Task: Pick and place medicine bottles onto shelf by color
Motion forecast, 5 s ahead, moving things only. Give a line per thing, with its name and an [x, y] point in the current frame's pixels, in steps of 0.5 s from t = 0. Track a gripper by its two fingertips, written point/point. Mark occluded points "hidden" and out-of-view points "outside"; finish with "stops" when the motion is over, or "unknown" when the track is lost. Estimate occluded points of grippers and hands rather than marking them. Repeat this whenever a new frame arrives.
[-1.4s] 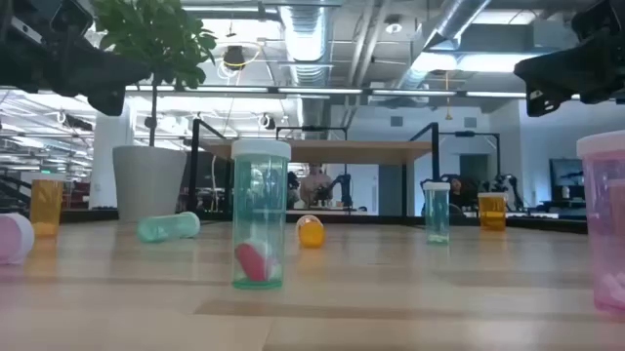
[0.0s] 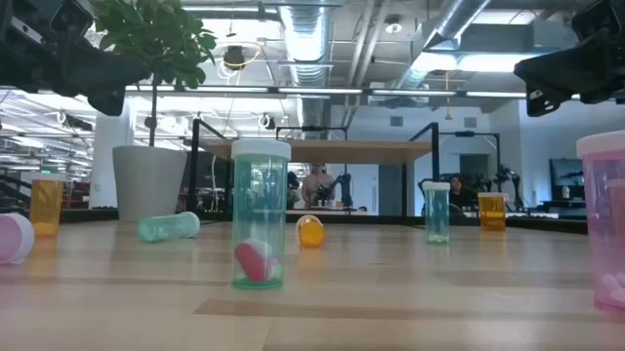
robot's right gripper: [521, 73]/[515, 77] [521, 73]/[515, 77] [521, 73]/[515, 77] [521, 73]/[515, 77] [521, 73]/[515, 77] [521, 73]/[515, 77] [521, 73]/[515, 77] [521, 73]/[515, 77] [521, 73]/[515, 77] [521, 67]/[515, 69] outside/[519, 3]

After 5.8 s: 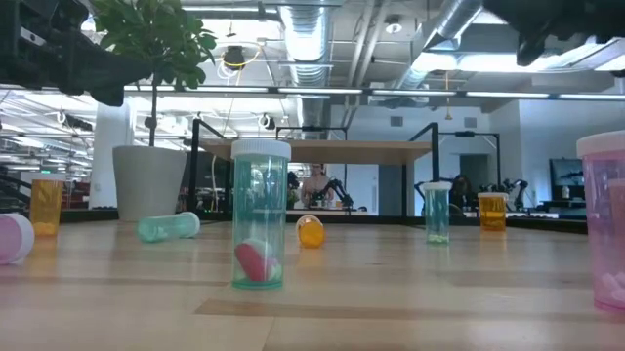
small teal pill bottle: [436, 213] [436, 213] [436, 213] [436, 213] [436, 213] [436, 213] [436, 213] [436, 213] [426, 199] [390, 143] [366, 90]
robot's left gripper: [151, 73]/[151, 73] [150, 74]/[150, 74] [151, 72]/[151, 72] [151, 72]/[151, 72] [151, 72]/[151, 72] [151, 72]/[151, 72] [150, 73]/[150, 73] [150, 74]/[150, 74] [150, 74]/[150, 74] [149, 63]/[149, 63] [143, 51]/[143, 51]
robot's right gripper: [480, 7]/[478, 13] [461, 6]/[460, 12] [439, 46]/[440, 56] [418, 120]/[429, 137] [425, 136]/[431, 154] [423, 163]/[432, 172] [424, 178]/[433, 186] [427, 202]/[435, 206] [422, 193]/[427, 197] [370, 101]/[375, 111] [360, 73]/[368, 77]

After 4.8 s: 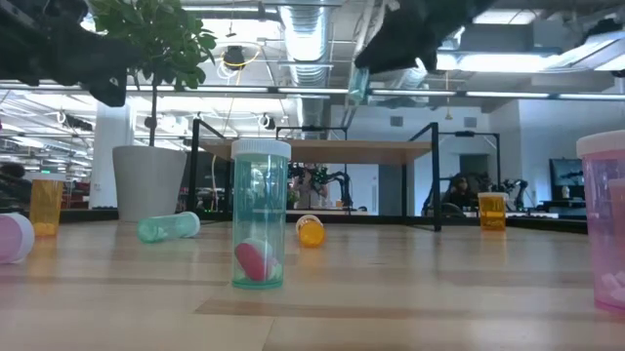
small teal pill bottle: [360, 83] [377, 106] [379, 133] [379, 138] stops
robot's right gripper: [357, 68]/[363, 74] [371, 93]/[379, 96] [374, 134]/[382, 135] [374, 136]/[383, 137] [371, 135]/[385, 137] [377, 108]/[391, 112] [369, 61]/[380, 71] outside/[339, 22] outside/[304, 46] [255, 49]/[266, 104] [257, 91]/[268, 136]

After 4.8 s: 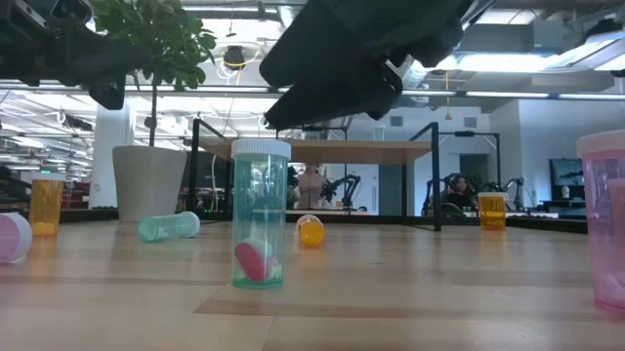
teal bottle with red pill: [260, 214] [260, 214] [260, 214] [260, 214] [260, 214] [260, 214] [262, 206] [270, 168] [279, 131] [295, 100] [339, 97]
robot's right gripper: [263, 74]/[273, 123] [259, 123]/[271, 159] [250, 113]/[262, 151] [241, 101]/[254, 139] [235, 95]/[250, 134] [246, 108]/[259, 144] [252, 194]/[264, 206] [228, 190]/[247, 208] [236, 191]/[245, 201] [288, 45]/[290, 61] [351, 63]/[354, 70]

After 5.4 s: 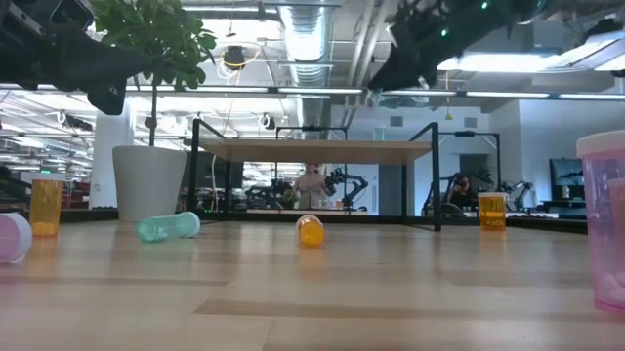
teal bottle with red pill: [375, 95] [381, 120] [385, 134] stops
robot's left gripper: [147, 66]/[147, 66] [147, 68]/[147, 68] [148, 73]/[148, 73] [148, 73]/[148, 73] [148, 73]/[148, 73] [148, 72]/[148, 72] [145, 74]/[141, 68] [166, 87]/[157, 70] [181, 136]/[176, 122] [169, 211]/[169, 196] [162, 240]/[164, 244]
robot's right gripper: [369, 90]/[375, 94] [376, 124]/[383, 126] [378, 132]/[385, 134] [375, 129]/[384, 132] [380, 112]/[390, 117] [396, 67]/[405, 77] [391, 2]/[393, 22] outside outside stops

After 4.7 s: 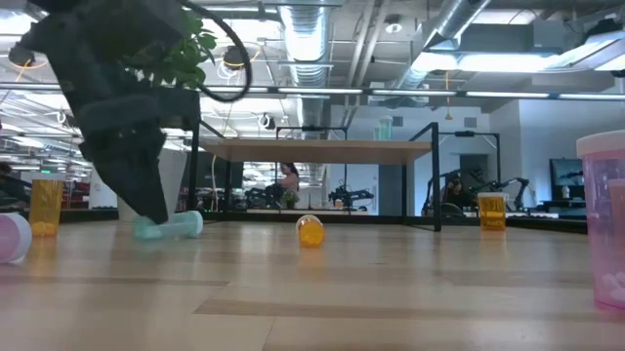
teal bottle with white cap: [168, 226] [167, 225] [168, 226] [169, 227] [170, 227] [220, 147] [270, 67] [290, 9] [287, 6] stops
robot's left gripper: [159, 226]/[163, 225] [158, 237]/[159, 241] [174, 202]/[173, 201] [162, 209]/[158, 210] [153, 241]/[147, 248] [159, 238]/[157, 240] [259, 105]/[256, 99] [293, 28]/[288, 17] [292, 28]/[287, 15] [292, 24]/[288, 12] [293, 21]/[288, 8]
robot's right gripper: outside outside outside outside outside outside outside outside outside outside/[303, 10] outside/[285, 3]

